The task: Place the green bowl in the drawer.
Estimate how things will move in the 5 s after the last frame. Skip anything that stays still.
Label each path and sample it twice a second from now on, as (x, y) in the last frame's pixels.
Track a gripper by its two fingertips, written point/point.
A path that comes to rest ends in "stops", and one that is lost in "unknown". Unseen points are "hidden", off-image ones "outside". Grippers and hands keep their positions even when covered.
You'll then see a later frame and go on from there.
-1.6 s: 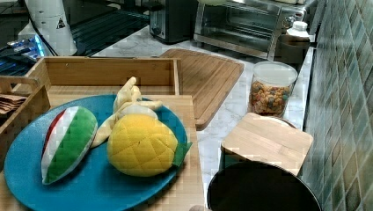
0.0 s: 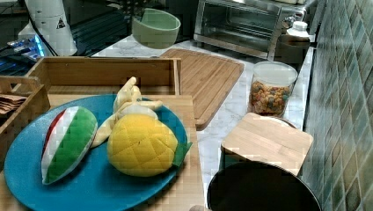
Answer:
green bowl: (156, 29) (142, 42) (130, 56) (118, 68) (107, 80) (103, 88) (105, 95) stops
black robot gripper: (129, 34)/(135, 32) (116, 51)/(122, 48) (104, 65)/(109, 62) (93, 77)/(99, 74) (82, 89)/(89, 86) (80, 97)/(86, 95) (82, 104)/(88, 103) (71, 100)/(95, 99) (61, 96)/(102, 94) stops

